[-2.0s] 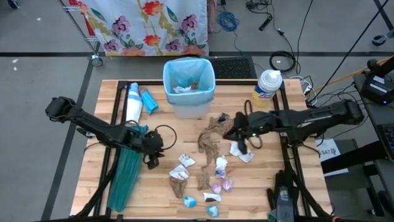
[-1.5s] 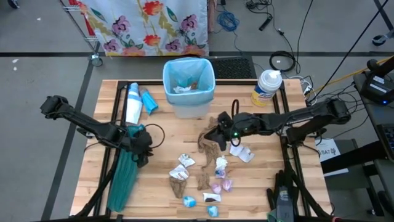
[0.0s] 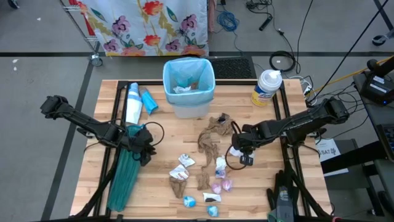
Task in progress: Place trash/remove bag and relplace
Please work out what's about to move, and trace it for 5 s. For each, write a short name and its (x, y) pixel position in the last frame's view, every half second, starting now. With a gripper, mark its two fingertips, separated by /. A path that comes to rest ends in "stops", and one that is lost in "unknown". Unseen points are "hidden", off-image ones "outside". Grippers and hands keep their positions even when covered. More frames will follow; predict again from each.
crumpled white paper: (236, 149) hidden hidden (236, 139) (236, 138) (235, 137) hidden hidden (233, 128) (206, 100) (196, 76)
robot's left gripper: (155, 150)/(156, 154) (158, 151)/(159, 155) (159, 152)/(160, 155) (159, 151)/(160, 154) (159, 151)/(160, 155) (160, 151)/(161, 155) (162, 153)/(162, 156) (165, 148)/(165, 152) stops
robot's right gripper: (240, 150)/(240, 150) (241, 154)/(240, 150) (239, 149)/(239, 148) (235, 149)/(235, 149) (236, 149)/(237, 147) (235, 150)/(235, 145) (236, 147)/(236, 147) (238, 155)/(238, 155) (230, 133)/(230, 133) (203, 100)/(203, 100) (194, 70)/(195, 70)

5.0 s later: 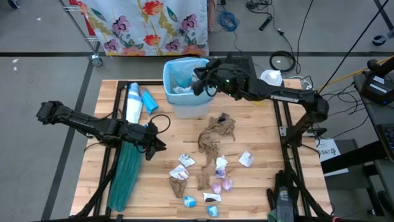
crumpled white paper: (196, 76) (194, 84) (193, 91) stops
robot's right gripper: (194, 70)/(195, 70) (195, 75)/(199, 72) (235, 109)/(238, 107) (229, 139)/(232, 136) (203, 157)/(206, 155) (192, 168)/(194, 165) (205, 172)/(208, 169) (219, 175)/(221, 172) (220, 177)/(222, 174) (217, 175)/(219, 171) (216, 173)/(218, 170)

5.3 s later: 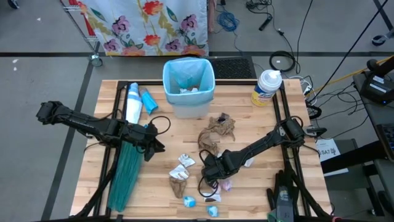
blue and pink wrapper ball: hidden hidden hidden hidden hidden (238, 142) (236, 141) (209, 121) hidden hidden hidden
robot's right gripper: (216, 171)/(217, 171) (213, 161)/(213, 161) (215, 152)/(215, 152) (221, 143)/(221, 143) (230, 137)/(230, 137) (240, 140)/(240, 140) (236, 138)/(236, 138) (211, 119)/(211, 119) (191, 93)/(191, 93) (188, 76)/(188, 75) (201, 78)/(204, 76)

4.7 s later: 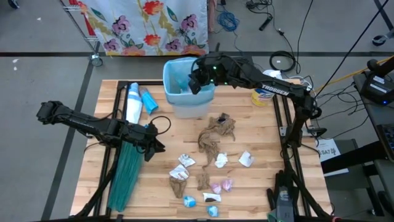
crumpled pink wrapper: (227, 184) (227, 184) (227, 184) (227, 184) hidden hidden hidden (226, 163) (224, 108) (206, 82) hidden
robot's left gripper: (164, 148)/(165, 151) (165, 145)/(166, 148) (168, 143)/(168, 147) (168, 143)/(168, 147) (167, 145)/(167, 149) (166, 146)/(167, 149) (166, 146)/(167, 149) (167, 142)/(168, 146) (169, 132)/(170, 135) (169, 124)/(171, 126) (169, 123)/(171, 126)
robot's right gripper: (189, 75)/(192, 73) (215, 87)/(218, 84) (232, 133)/(235, 131) (222, 171)/(225, 170) (222, 182)/(225, 180) (227, 186)/(230, 184) (226, 186)/(227, 185) (239, 158)/(239, 158) (225, 103)/(225, 103) (206, 74)/(206, 74) (200, 76)/(202, 73)

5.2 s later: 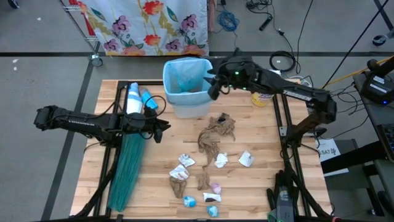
small pink wrapper ball: (216, 188) (216, 188) (216, 188) (216, 188) (216, 188) hidden hidden hidden hidden hidden (211, 171)
robot's left gripper: (169, 123)/(171, 126) (169, 127)/(170, 130) (166, 133)/(167, 137) stops
robot's right gripper: (204, 77)/(208, 72) (227, 107)/(231, 104) (223, 150)/(226, 149) (225, 178)/(228, 178) (231, 180)/(235, 179) (233, 178)/(237, 177) (227, 181)/(231, 179) (217, 191)/(219, 190) (215, 189)/(216, 189) (222, 172)/(222, 172) (222, 147)/(222, 147)

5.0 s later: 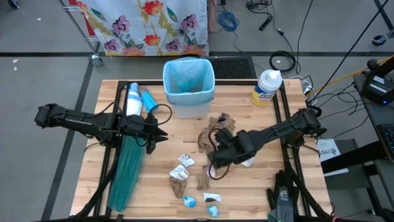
small pink wrapper ball: (211, 171) (211, 172) hidden hidden hidden hidden (198, 70) (193, 82) hidden hidden hidden
robot's left gripper: (167, 135)/(168, 139) (167, 132)/(168, 135) (167, 132)/(168, 136) (167, 134)/(168, 137) (167, 132)/(168, 136) (167, 123)/(169, 127) (167, 122)/(169, 126) (167, 122)/(169, 125) (167, 122)/(169, 125) (168, 130)/(169, 134) (167, 139)/(167, 143)
robot's right gripper: (222, 147)/(222, 147) (213, 159)/(218, 155) (207, 173)/(214, 171) (211, 174)/(213, 173) (220, 145)/(221, 145) (216, 97)/(216, 97) (194, 71)/(195, 70) (193, 78)/(198, 72) (212, 84)/(217, 79) (214, 125)/(220, 121) (215, 178)/(220, 175)

